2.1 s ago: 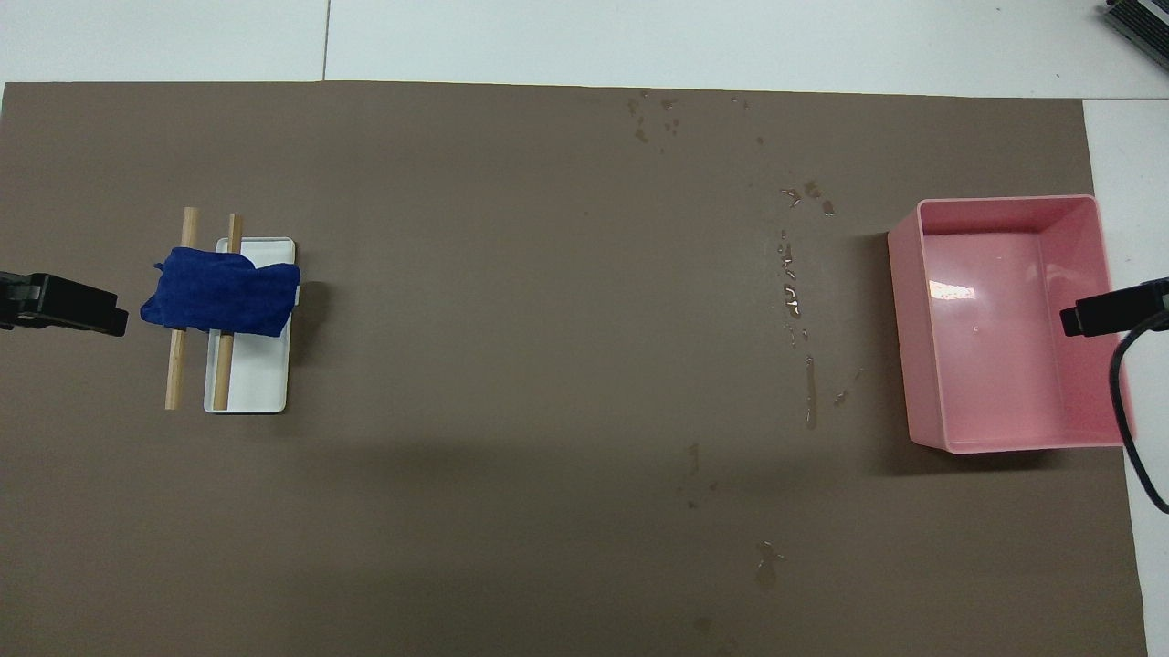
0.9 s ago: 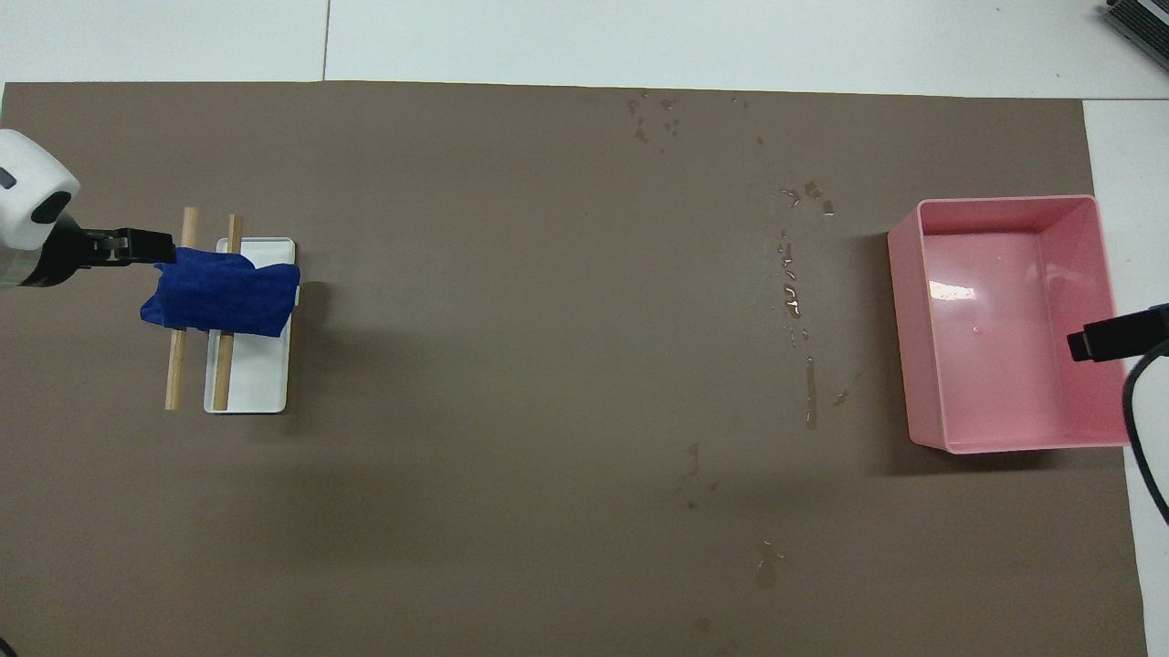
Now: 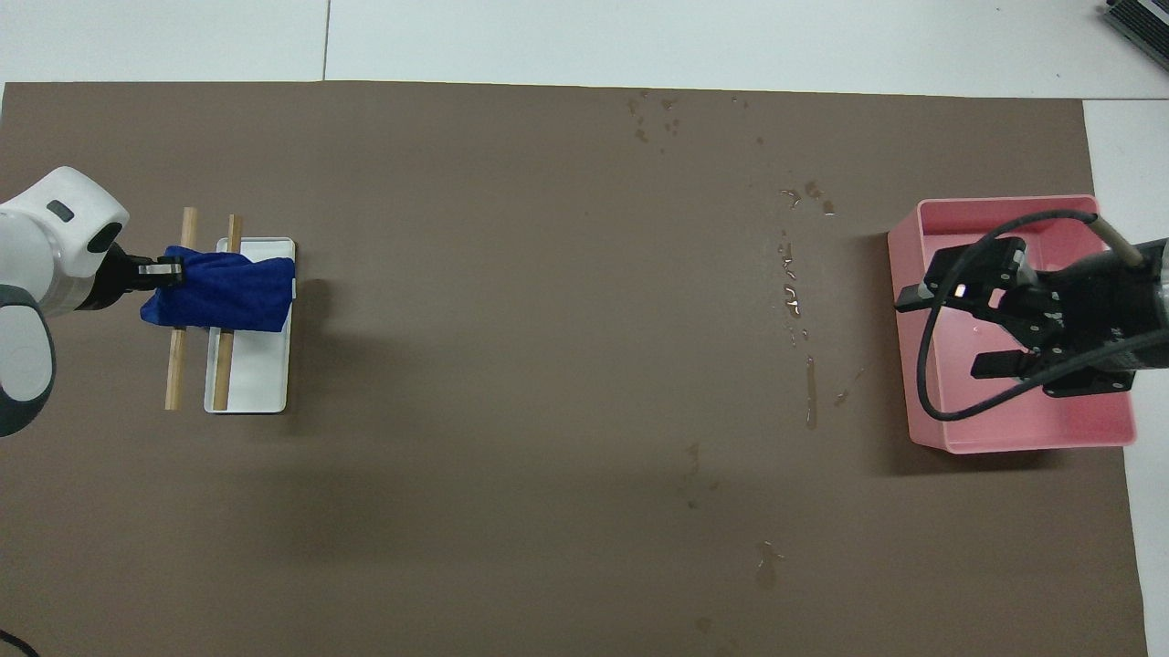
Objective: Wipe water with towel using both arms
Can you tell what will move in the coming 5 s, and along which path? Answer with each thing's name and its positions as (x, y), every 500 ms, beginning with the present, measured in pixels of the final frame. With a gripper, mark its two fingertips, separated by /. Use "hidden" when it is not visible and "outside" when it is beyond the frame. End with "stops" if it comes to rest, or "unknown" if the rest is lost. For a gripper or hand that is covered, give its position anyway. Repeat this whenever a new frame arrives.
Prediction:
blue towel: (219, 290) (230, 289) (329, 292) (467, 281) (535, 254) (569, 262) (571, 258) (577, 269) (615, 306) (703, 335) (816, 356)
robot's left gripper: (170, 274)/(161, 275) (169, 262)/(162, 265) (248, 244)/(244, 253) (405, 250)/(406, 260) (496, 225)/(499, 234) (531, 239)/(534, 249) (531, 239)/(534, 248) (539, 244)/(542, 254) (490, 192)/(513, 275) (416, 169)/(398, 268) (354, 250)/(278, 297)
robot's right gripper: (974, 364)/(903, 304) (830, 334)/(809, 229) (723, 310)/(735, 197) (663, 263)/(689, 160) (579, 289)/(599, 187) (573, 291)/(593, 189) (571, 268)/(579, 209) (576, 256)/(578, 236) (620, 301)/(615, 288) (713, 334)/(701, 329) (830, 350)/(817, 352)

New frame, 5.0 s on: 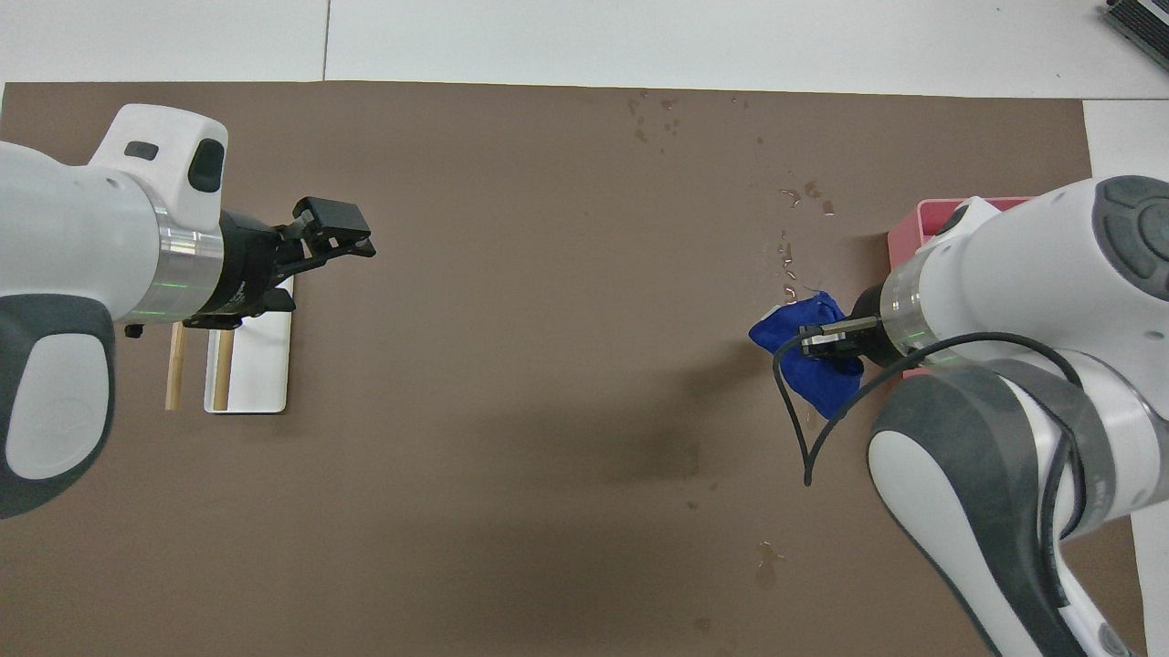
blue towel: (813, 352) (853, 402) (840, 411) (820, 391) (809, 354) (818, 286) (821, 237) (807, 216) (777, 204) (818, 194) (798, 188)
robot's left gripper: (363, 242)/(291, 295) (230, 298)/(134, 300) (213, 305)/(118, 296) (151, 295)/(50, 293) (162, 306)/(60, 301) stops
robot's right gripper: (825, 347)/(812, 348) (872, 398)/(860, 400) (858, 423)/(847, 425) (831, 380)/(820, 382) (813, 337)/(803, 340) (828, 269)/(818, 273) (828, 215)/(819, 219) (807, 193)/(798, 198) (770, 183)/(761, 188) (834, 167)/(825, 174) (792, 173)/(782, 177)

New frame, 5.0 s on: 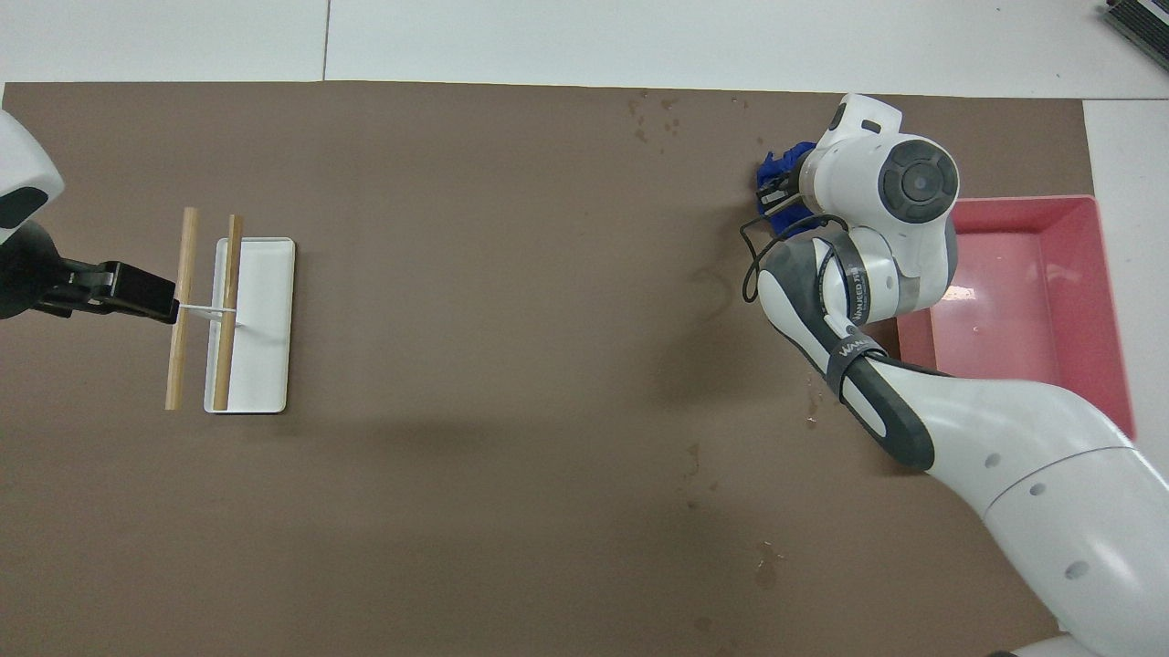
blue towel: (796, 188) (784, 197) (788, 231) (809, 282) (862, 333) (912, 347) (1008, 340) (1051, 309) (1079, 281) (1053, 288) (1013, 308)
robot's right gripper: (788, 173)/(779, 178) (782, 193)/(772, 196) (786, 236)/(777, 239) (815, 294)/(806, 297) (871, 321)/(860, 323) (933, 333)/(921, 335) (1036, 330)/(1021, 334) (1095, 295)/(1081, 302) (1139, 268)/(1126, 276) (1088, 286)/(1076, 293) (1093, 279)/(1060, 299)

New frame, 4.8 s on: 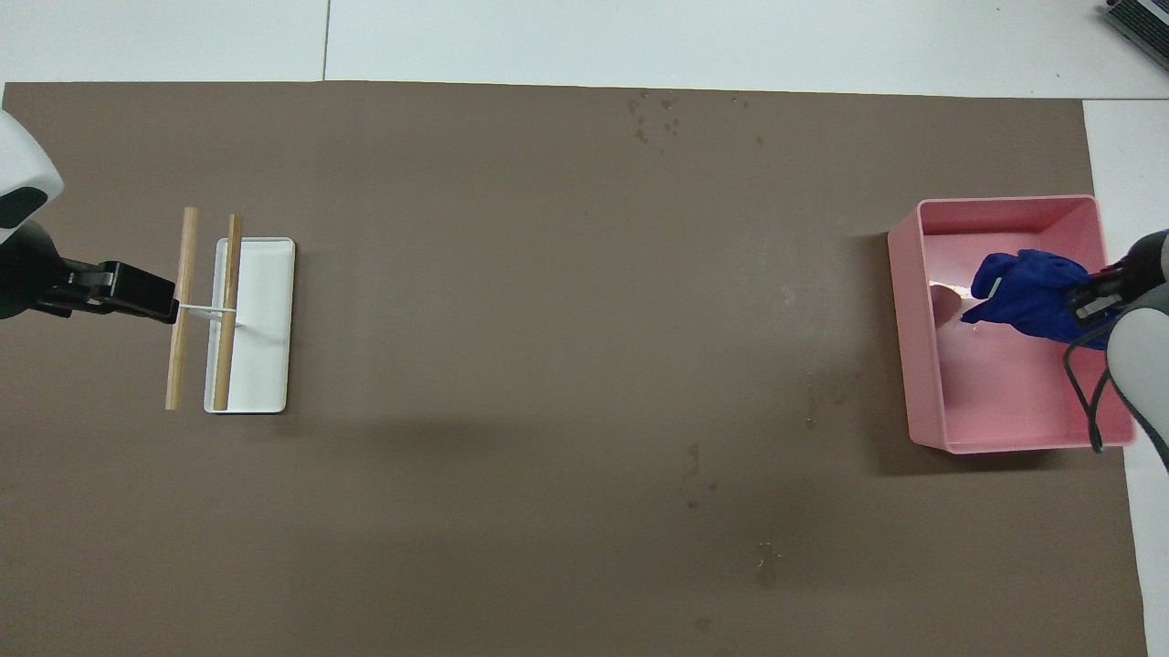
blue towel: (1036, 297) (975, 325) stops
robot's right gripper: (1083, 286)/(1068, 294) (1118, 267)/(1051, 307) (1132, 253)/(1054, 296) (1146, 265)/(1057, 301) (1109, 276)/(1014, 306) (1132, 307)/(1036, 330) (1154, 352)/(1053, 372) (1152, 352)/(1051, 373) (1153, 329)/(1051, 350) (1146, 319)/(1044, 341) (1152, 310)/(1049, 331)

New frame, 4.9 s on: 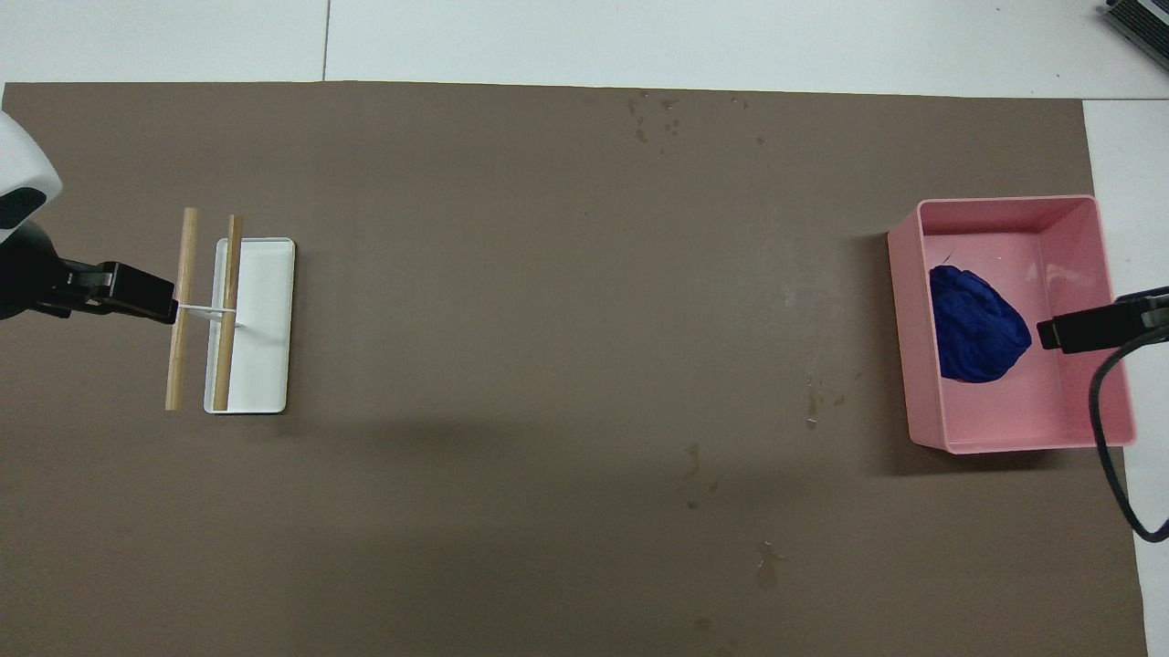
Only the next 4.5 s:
robot's right gripper: (1150, 313)/(1048, 335) (1159, 294)/(1058, 312) (1156, 292)/(1055, 311) (1165, 292)/(1065, 310) (1162, 292)/(1062, 310) outside/(1067, 302) stops

